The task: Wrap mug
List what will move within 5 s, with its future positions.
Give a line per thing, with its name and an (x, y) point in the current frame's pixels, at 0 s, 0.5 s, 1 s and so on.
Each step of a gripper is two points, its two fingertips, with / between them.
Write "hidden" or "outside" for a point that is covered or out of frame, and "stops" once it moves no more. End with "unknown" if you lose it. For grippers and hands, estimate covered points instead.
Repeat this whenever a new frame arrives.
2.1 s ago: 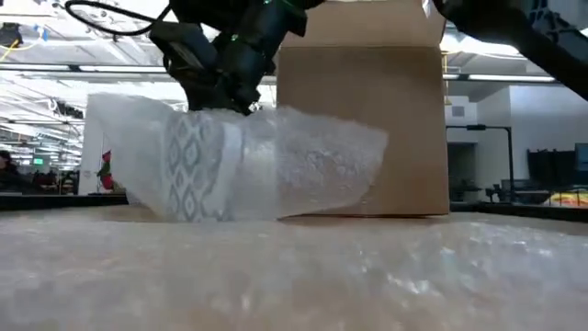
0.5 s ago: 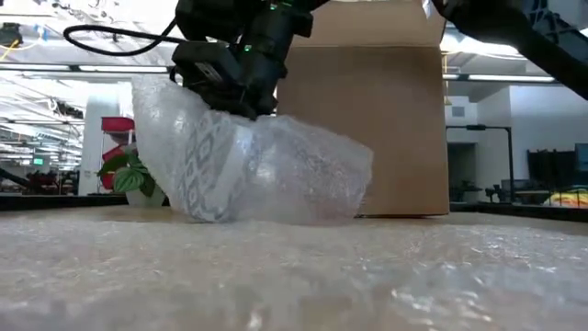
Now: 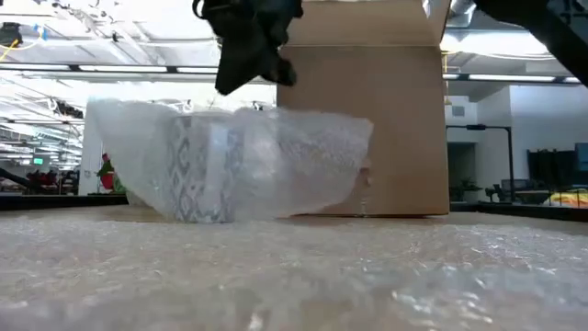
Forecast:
gray diamond-patterned mug: (206, 168) (205, 169) (205, 169) (205, 169) (205, 169) (204, 169) (198, 165) (193, 162) (191, 160) (207, 164) (219, 167)
bubble wrap sheet: (230, 160) (230, 161) (212, 163) (215, 163) (218, 163) (219, 162) (209, 157) (199, 153) (195, 150) (215, 153) (231, 156)
left gripper: outside outside outside outside outside (77, 104)/(81, 99) (83, 121)/(88, 116) (90, 139)/(95, 133) (100, 149)/(105, 143) (122, 130)/(128, 125) (135, 108)/(141, 103)
right gripper: (222, 95)/(290, 85) (317, 116)/(322, 113) (321, 165)/(327, 163) (327, 139)/(333, 136) (332, 112)/(339, 110) (330, 92)/(342, 89) (295, 96)/(335, 95) (260, 100)/(328, 100) (237, 108)/(327, 107) (260, 133)/(348, 120) (279, 136)/(352, 121)

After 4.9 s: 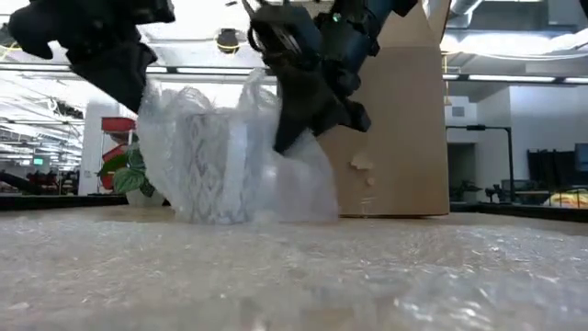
gray diamond-patterned mug: (219, 167) (219, 167) (219, 167) (221, 167) (223, 166) (225, 166) (234, 165) stops
bubble wrap sheet: (231, 156) (229, 153) (237, 151) (247, 152) (256, 153) (257, 152) (271, 153) (274, 153) (276, 154) (272, 153) (269, 154)
left gripper: (140, 115)/(145, 110) (119, 80)/(124, 75) (99, 40)/(106, 36) (101, 40)/(107, 37) (103, 41)/(109, 38) stops
right gripper: (278, 154)/(365, 131) (280, 66)/(300, 81) (203, 103)/(210, 103) (212, 116)/(220, 116) (220, 129)/(230, 129) (176, 71)/(261, 90) (208, 114)/(268, 112) (223, 132)/(250, 130) (227, 142)/(244, 140) (227, 127)/(248, 131) (233, 100)/(252, 118)

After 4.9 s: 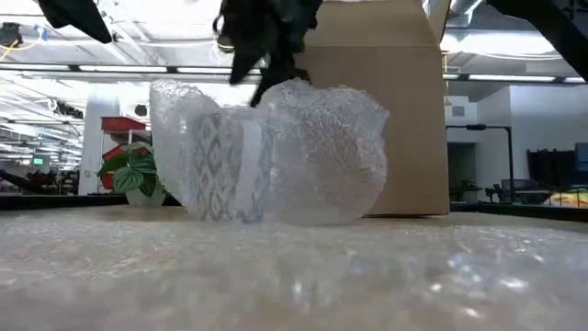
gray diamond-patterned mug: (234, 165) (237, 166) (297, 50) hidden hidden hidden hidden hidden hidden hidden hidden
bubble wrap sheet: (270, 153) (263, 160) (295, 54) hidden hidden hidden hidden hidden hidden hidden hidden
cardboard box: (361, 114) (361, 114) (361, 114) (361, 114) (361, 114) (362, 114) (363, 112) (364, 111) (338, 111) (297, 109) (297, 109)
right gripper: (232, 85)/(253, 107) (237, 162)/(252, 162) outside outside outside outside outside (345, 60)/(358, 60) (317, 115)/(331, 115) (285, 129)/(299, 129) (286, 129)/(303, 129)

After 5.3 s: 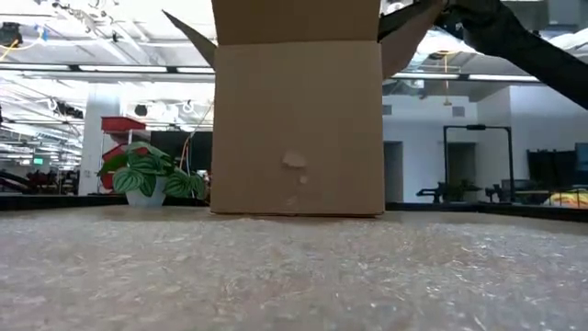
cardboard box: (298, 109) (304, 108) (308, 106) (311, 106) (318, 110) (318, 110) (318, 110) (318, 109) (318, 104) (317, 110) (317, 110)
left gripper: outside outside outside outside outside outside outside (278, 134)/(283, 132) (293, 141)/(299, 139) (253, 79)/(259, 76) outside
right gripper: (287, 129)/(305, 129) (288, 131)/(314, 131) (288, 130)/(321, 130) (294, 104)/(324, 104) (305, 57)/(333, 57) outside outside outside outside outside outside

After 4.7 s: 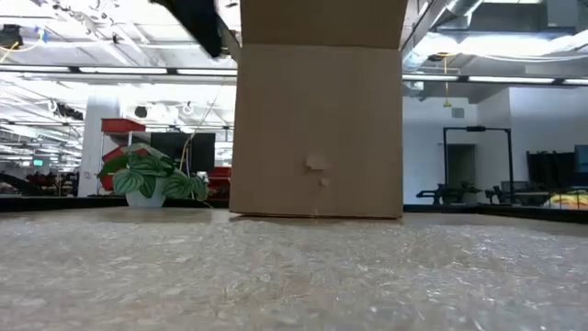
blue floral mug: hidden hidden hidden hidden (562, 33) (584, 14) (560, 26) (388, 95) (311, 143) (301, 151) (301, 151)
left gripper: (214, 58)/(220, 54) outside outside outside (211, 186)/(219, 180) (278, 222)/(286, 219) (124, 126)/(129, 122) outside outside outside outside
right gripper: outside outside outside outside outside outside outside (311, 85)/(320, 90) (300, 101)/(312, 106) (290, 109)/(317, 112) (300, 72)/(311, 79)

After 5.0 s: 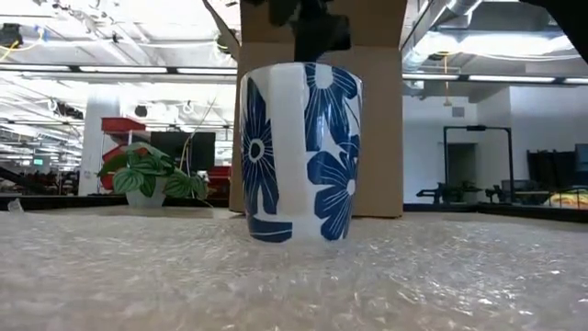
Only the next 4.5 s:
bubble wrap sheet: (292, 268) (292, 268) (267, 253) (272, 226) (352, 223) (323, 187) (328, 183) (342, 169) (351, 164) (355, 167)

